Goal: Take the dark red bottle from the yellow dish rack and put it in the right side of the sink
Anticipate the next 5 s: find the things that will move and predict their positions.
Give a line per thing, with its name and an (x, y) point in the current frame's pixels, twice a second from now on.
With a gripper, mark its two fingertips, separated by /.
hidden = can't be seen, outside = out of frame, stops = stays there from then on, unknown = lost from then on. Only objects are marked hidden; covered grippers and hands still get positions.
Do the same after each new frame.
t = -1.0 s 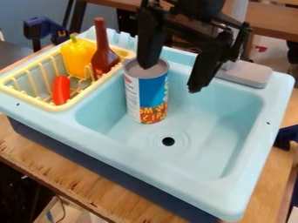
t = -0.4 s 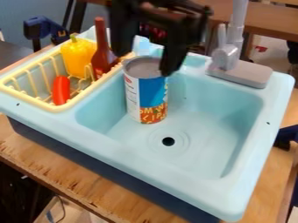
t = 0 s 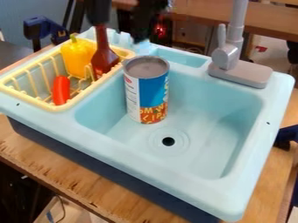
dark red bottle: (104, 57) (104, 57) (104, 57) (104, 57) (104, 57) (104, 56) (103, 53) (87, 20) (136, 36) (191, 59) (222, 92)
black robot gripper: (97, 24)/(138, 41) (90, 18)/(126, 32) (82, 13)/(114, 23) (81, 17)/(109, 25) (85, 27)/(109, 34) (89, 35)/(109, 40) (91, 31)/(105, 33) outside outside (191, 32)/(209, 35) (212, 63)/(229, 67)

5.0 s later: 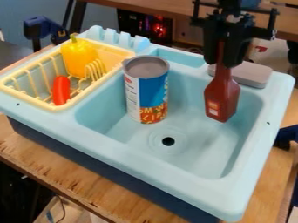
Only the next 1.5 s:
dark red bottle: (222, 92) (226, 105) (230, 112) (229, 114)
black robot gripper: (212, 63)/(229, 67) (216, 78)/(234, 83) (217, 86)/(241, 93) (215, 91)/(238, 99)

